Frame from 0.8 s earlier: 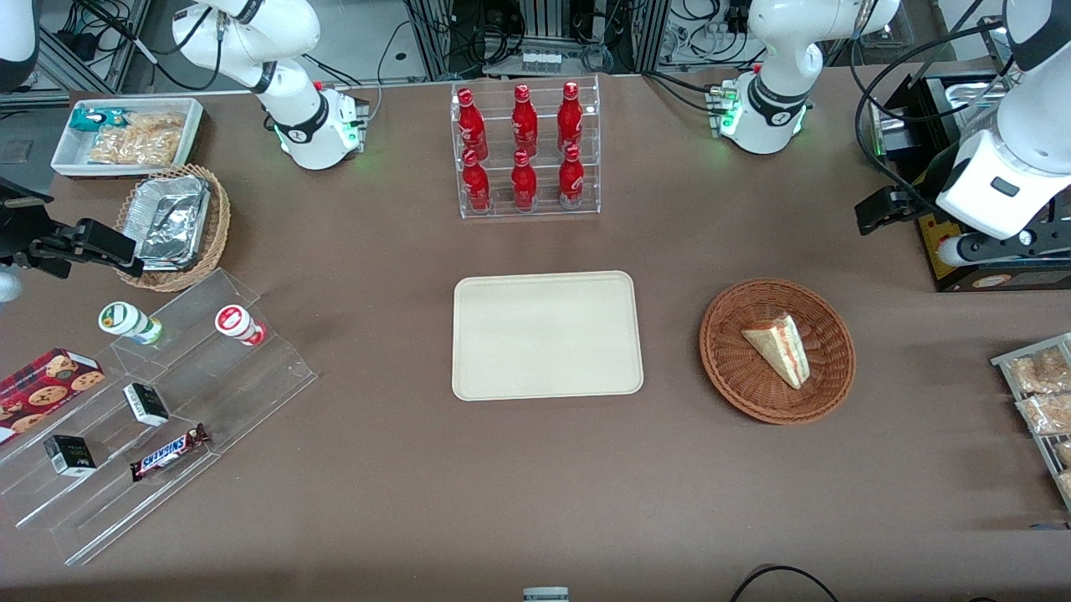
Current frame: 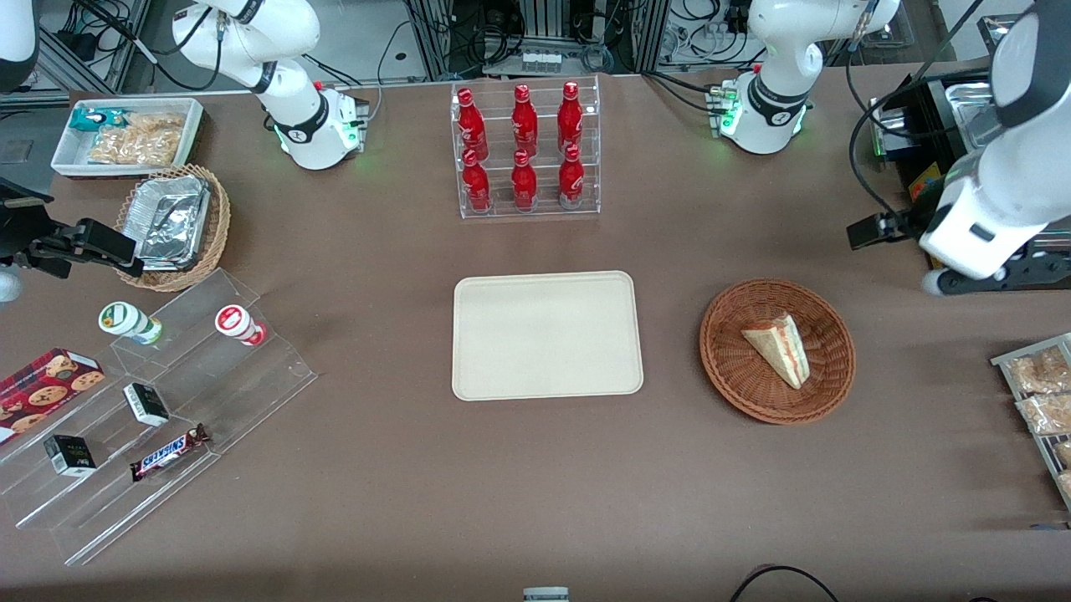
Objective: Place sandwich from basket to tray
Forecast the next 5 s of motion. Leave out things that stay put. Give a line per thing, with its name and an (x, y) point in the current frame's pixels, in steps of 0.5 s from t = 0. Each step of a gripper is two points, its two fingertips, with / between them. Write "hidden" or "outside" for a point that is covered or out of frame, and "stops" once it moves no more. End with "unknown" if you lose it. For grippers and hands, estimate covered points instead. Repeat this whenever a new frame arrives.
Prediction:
wedge sandwich: (778, 350) (778, 350) (778, 350) (778, 350) (778, 350) (778, 350) (785, 353) (794, 357) (774, 357) (691, 352) (605, 355)
gripper: (856, 242)/(921, 230) (814, 295)/(868, 281) (792, 330)/(833, 302) (775, 343)/(808, 313) (767, 351)/(799, 321) (766, 349)/(790, 325) (767, 342)/(774, 334) (778, 343)/(783, 339) (776, 340)/(783, 336) (692, 329)/(699, 327) (609, 326)/(616, 326)

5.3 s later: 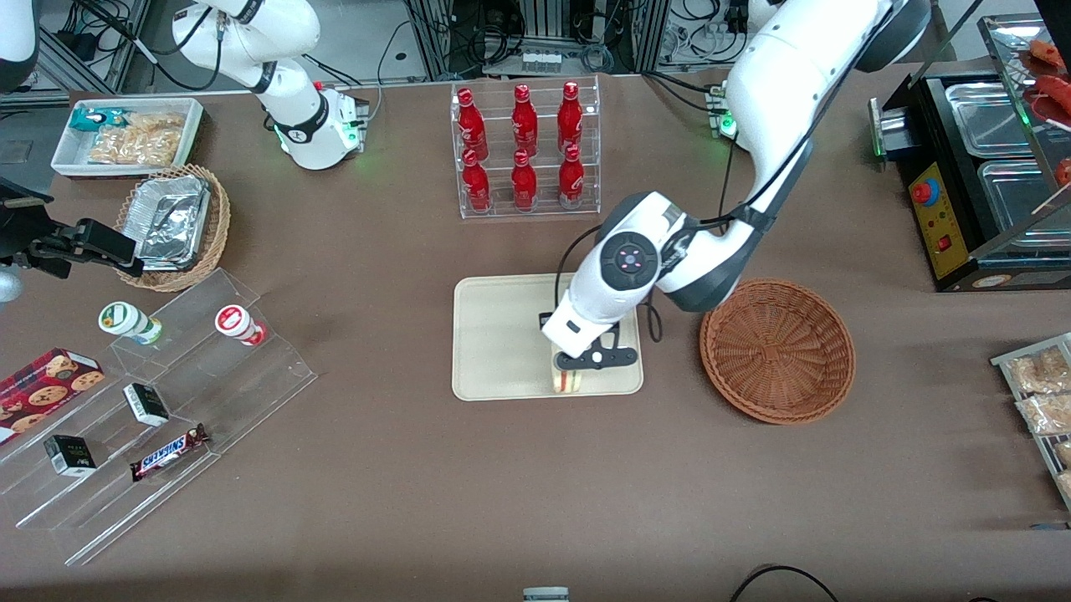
gripper: (564, 333)/(571, 333) (549, 331)/(556, 330) (541, 333)/(553, 332) (528, 336)/(571, 333) (548, 355)/(595, 349) (636, 359)/(688, 348) (707, 335)/(762, 321) (797, 263)/(858, 249) (853, 221)/(920, 211) (872, 215)/(941, 202) (873, 196)/(943, 182)

